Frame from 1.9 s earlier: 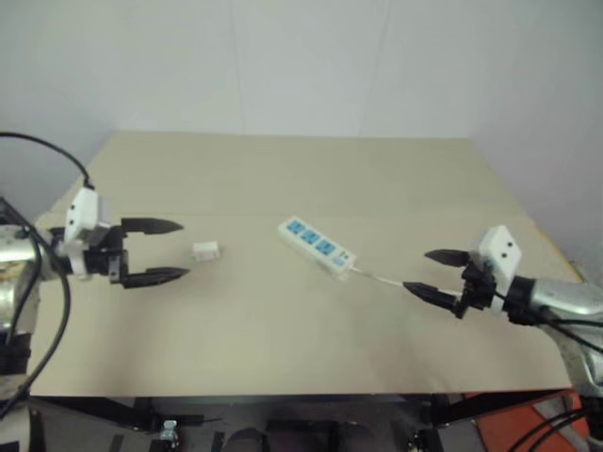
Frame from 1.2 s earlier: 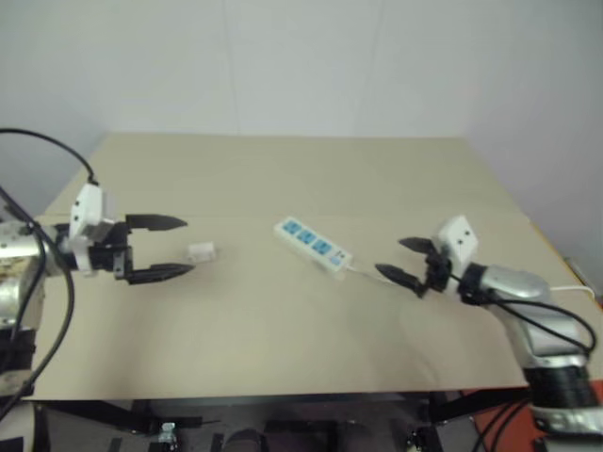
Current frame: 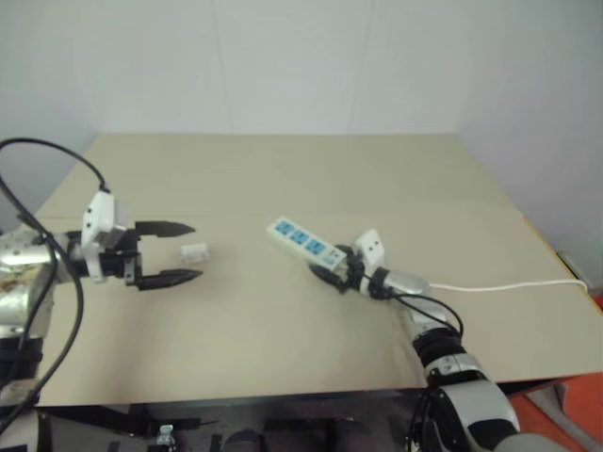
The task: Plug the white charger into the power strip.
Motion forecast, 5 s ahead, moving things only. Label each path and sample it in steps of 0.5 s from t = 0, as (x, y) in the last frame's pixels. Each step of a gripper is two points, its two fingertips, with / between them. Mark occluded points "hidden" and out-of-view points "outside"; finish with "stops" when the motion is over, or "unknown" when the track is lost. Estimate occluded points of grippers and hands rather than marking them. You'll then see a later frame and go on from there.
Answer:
white charger: (194, 253) (191, 254) (192, 254) (194, 252) (192, 252) (193, 252) (194, 251) (194, 250) (210, 240) (254, 210) (289, 210)
white power strip with blue sockets: (306, 245) (303, 245) (292, 275) (279, 298) (275, 301) stops
left gripper: (203, 273)/(196, 230) (204, 272)/(195, 232) (203, 267)/(199, 228) (208, 248)/(204, 214) (212, 254)/(188, 234) (212, 265)/(188, 242) (211, 264)/(190, 246) (210, 260)/(191, 247) (227, 246)/(210, 234) (271, 210)/(261, 198) (304, 207)/(299, 196)
right gripper: (308, 266)/(332, 246) (307, 266)/(329, 247) (306, 296)/(321, 268) (299, 319)/(310, 284) (295, 324)/(306, 288) stops

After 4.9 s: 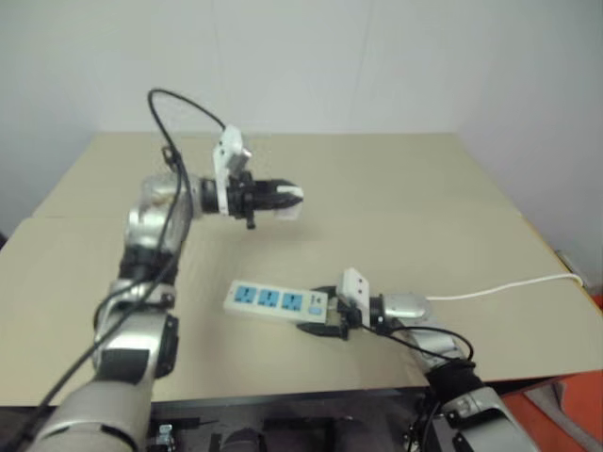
white charger: (288, 202) (291, 241) (294, 279) (295, 292) (295, 298) (295, 300) (292, 303) (290, 305) (290, 306) (293, 307) (295, 308)
left gripper: (303, 199)/(298, 187) (305, 241)/(302, 228) (307, 284)/(307, 270) (307, 297)/(308, 283) (306, 303)/(307, 288) (307, 305)/(307, 291) (303, 308)/(304, 294) (301, 311)/(302, 295) (288, 321)/(289, 295) (269, 310)/(270, 276) (250, 284)/(250, 244)
right gripper: (296, 326)/(308, 290) (297, 328)/(308, 291) (298, 331)/(307, 293) (297, 332)/(307, 294) (297, 331)/(307, 294) (297, 331)/(307, 294) (298, 331)/(307, 294) (296, 332)/(306, 294) (297, 332)/(306, 295) (300, 334)/(308, 296) (302, 337)/(310, 296)

